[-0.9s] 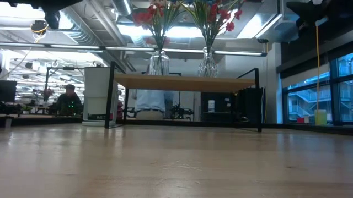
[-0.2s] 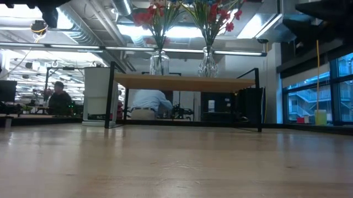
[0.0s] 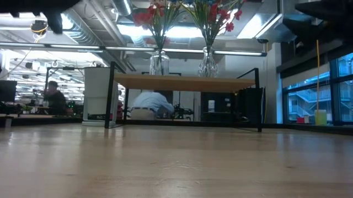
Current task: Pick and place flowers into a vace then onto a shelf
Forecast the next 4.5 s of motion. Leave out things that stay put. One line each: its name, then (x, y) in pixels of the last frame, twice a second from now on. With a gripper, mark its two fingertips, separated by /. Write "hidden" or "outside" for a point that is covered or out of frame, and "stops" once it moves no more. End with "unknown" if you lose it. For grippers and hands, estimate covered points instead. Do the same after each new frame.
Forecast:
robot's left gripper: outside (90, 28)/(89, 26) (95, 35)/(95, 33) (99, 45)/(99, 43) stops
robot's right gripper: (296, 5)/(284, 19) (286, 15)/(278, 27) (285, 19)/(278, 31) (287, 19)/(279, 31) (285, 24)/(277, 35) (282, 42)/(275, 52) (281, 44)/(275, 51) (282, 30)/(275, 37) (281, 47)/(274, 51) (281, 48)/(274, 51)

